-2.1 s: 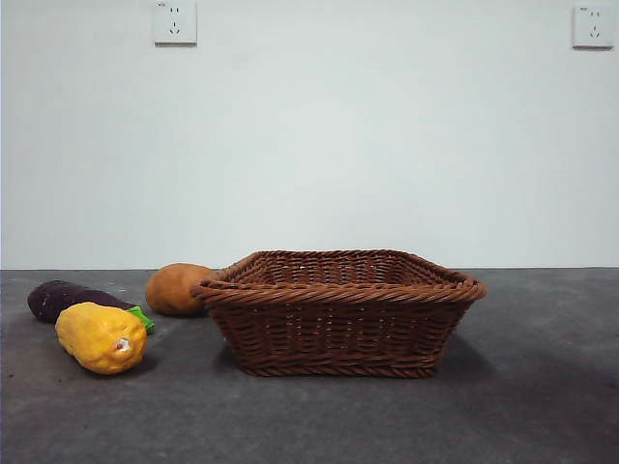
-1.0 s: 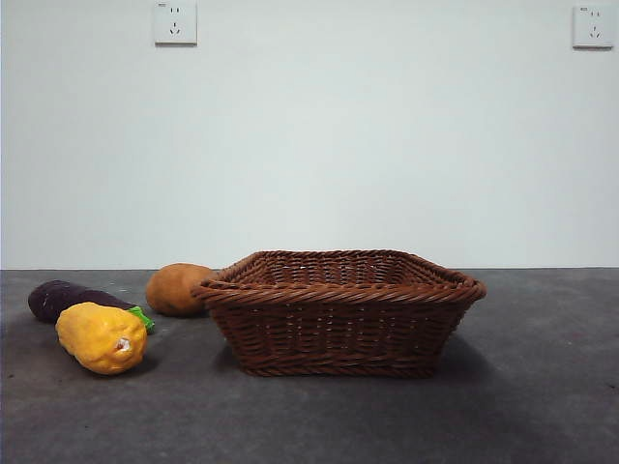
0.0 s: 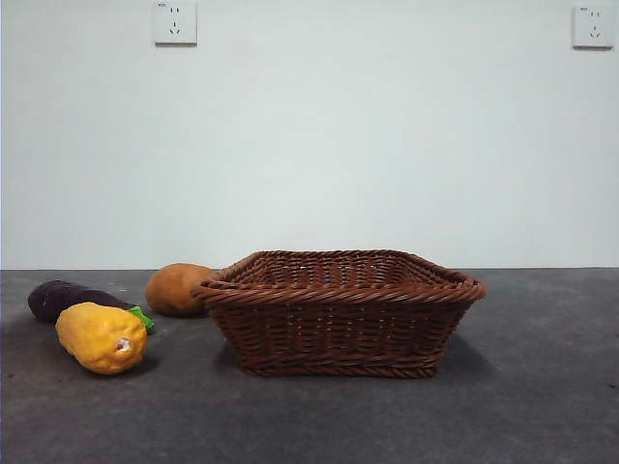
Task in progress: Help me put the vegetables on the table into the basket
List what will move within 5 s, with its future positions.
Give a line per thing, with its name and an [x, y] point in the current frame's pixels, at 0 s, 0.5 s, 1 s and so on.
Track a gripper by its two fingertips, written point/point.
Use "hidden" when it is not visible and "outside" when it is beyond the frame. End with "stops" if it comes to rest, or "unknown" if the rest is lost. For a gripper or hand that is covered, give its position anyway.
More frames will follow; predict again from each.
brown wicker basket: [339, 311] [339, 311] [339, 311] [339, 311] [350, 313] [394, 237] [456, 107] [465, 81] [465, 100] [466, 125] [370, 219]
yellow corn cob: [102, 337] [102, 337] [102, 337] [102, 337] [102, 337] [102, 337] [102, 337] [102, 337] [98, 245] [93, 120] [124, 6]
left gripper: outside outside outside outside outside outside [41, 295]/[160, 259] [26, 339]/[147, 311] [41, 246]/[138, 235] [68, 100]/[132, 107] outside
right gripper: outside outside [423, 150]/[504, 201] [395, 246]/[460, 267] [398, 279]/[426, 279] [438, 187]/[449, 184] [500, 35]/[511, 31] [513, 7]/[523, 1] [509, 26]/[520, 21] [504, 52]/[516, 46] [392, 147]/[405, 141]

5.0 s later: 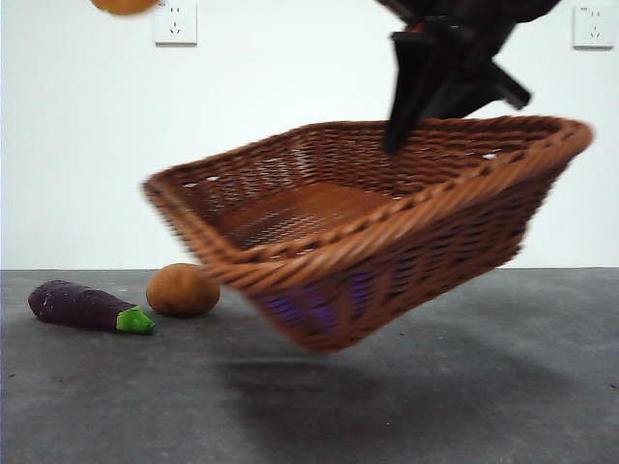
brown wicker basket: [366, 223] [355, 223] [363, 224] [460, 162] [492, 70] [495, 74] [491, 72] [489, 70] [489, 70] [497, 88] [468, 141]
yellow corn cob: [126, 1] [329, 203] [360, 220] [467, 168] [543, 68] [553, 72] [555, 69] [555, 66] [555, 66] [559, 89] [511, 144]
brown potato: [182, 289] [182, 289] [182, 289] [182, 289] [182, 289] [182, 289] [182, 289] [188, 289] [208, 288] [205, 220] [252, 99]
left gripper: outside [315, 189]/[375, 194] [310, 204]/[414, 154] [141, 31]/[230, 9] [137, 182]/[220, 156] [138, 246]/[221, 226] [140, 286]/[222, 267] [151, 296]/[221, 277] [177, 296]/[232, 276] [181, 226]/[232, 209] outside
right gripper: [387, 151]/[400, 145] [377, 150]/[391, 144] [383, 151]/[397, 145] [481, 107]/[492, 102] outside outside outside outside outside [536, 24]/[547, 18] [499, 75]/[511, 69]

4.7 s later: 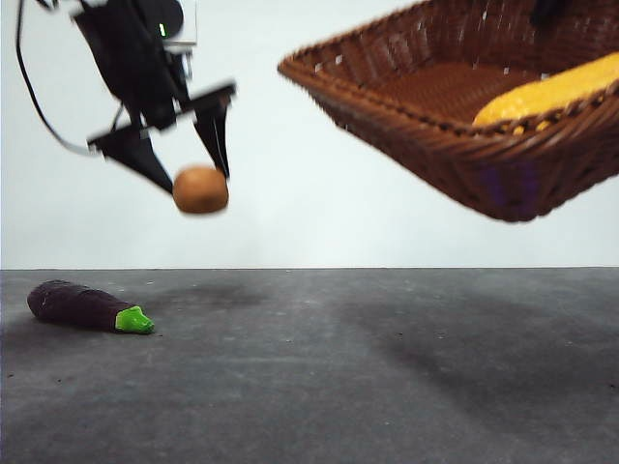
brown wicker basket: [500, 97] [454, 160] [401, 189] [378, 184] [378, 181] [458, 153] [464, 140] [467, 131] [467, 131] [464, 163] [411, 265]
yellow corn cob: [561, 100] [489, 163] [428, 188] [394, 185] [392, 186] [494, 159] [514, 144] [527, 135] [525, 136] [511, 165] [409, 275]
brown potato: [200, 189] [275, 59] [320, 107] [314, 157] [295, 161] [393, 141] [406, 125] [414, 117] [413, 118] [405, 148] [323, 247]
purple eggplant: [88, 307] [88, 307] [88, 307] [88, 307] [88, 307] [88, 307] [88, 307] [88, 308] [98, 296] [123, 178] [155, 41]
left gripper: [178, 194]/[227, 179] outside [311, 145]/[388, 139] [290, 137]/[373, 109] [280, 104]/[350, 31] [28, 73]/[119, 58] [26, 211]/[117, 196] [33, 302]/[109, 287] [64, 301]/[113, 287] [105, 179]/[147, 172] [127, 60]/[183, 29]
right gripper: [536, 24]/[547, 18] [483, 98]/[495, 91] [418, 120]/[432, 113] [395, 114]/[409, 107] [398, 114]/[411, 107] [476, 89]/[489, 82] [486, 71]/[498, 65] [490, 60]/[503, 53] [488, 59]/[501, 52] [484, 93]/[496, 86] [438, 188]/[452, 182]

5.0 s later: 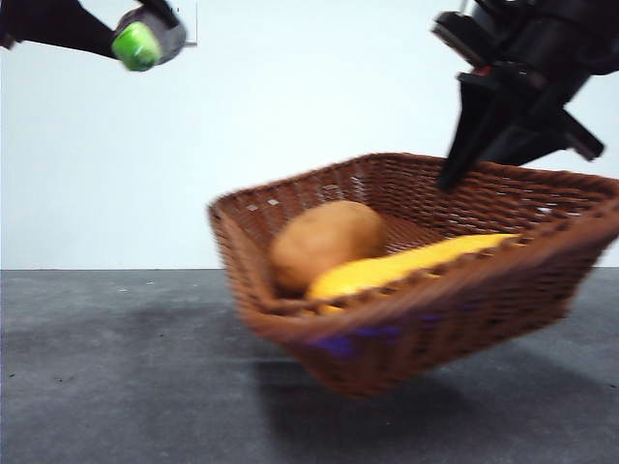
brown wicker basket: [415, 265] [308, 271] [306, 271] [337, 226] [433, 146] [505, 189] [515, 300] [518, 306] stops
yellow corn cob: [414, 276] [295, 273] [292, 271] [290, 270] hidden hidden hidden hidden hidden hidden hidden
brown potato: [327, 247] [222, 240] [220, 239] [247, 198] [349, 122] [442, 163] [462, 275] [467, 277] stops
purple eggplant: [148, 38] [312, 127] [314, 180] [335, 177] [420, 113] [501, 160] [513, 276] [518, 284] stops
left gripper: [120, 56]/[177, 26] [281, 143]/[331, 106] [268, 132]/[327, 69] [259, 125]/[325, 46] outside outside outside outside outside outside outside
right gripper: [441, 188]/[455, 183] [365, 176]/[379, 170] [363, 177]/[378, 171] [383, 147]/[397, 142] [469, 93]/[480, 89] [546, 146]/[557, 143] [551, 268]/[562, 265] [555, 275]/[573, 276] [541, 216]/[603, 237] [574, 49]/[617, 72] outside

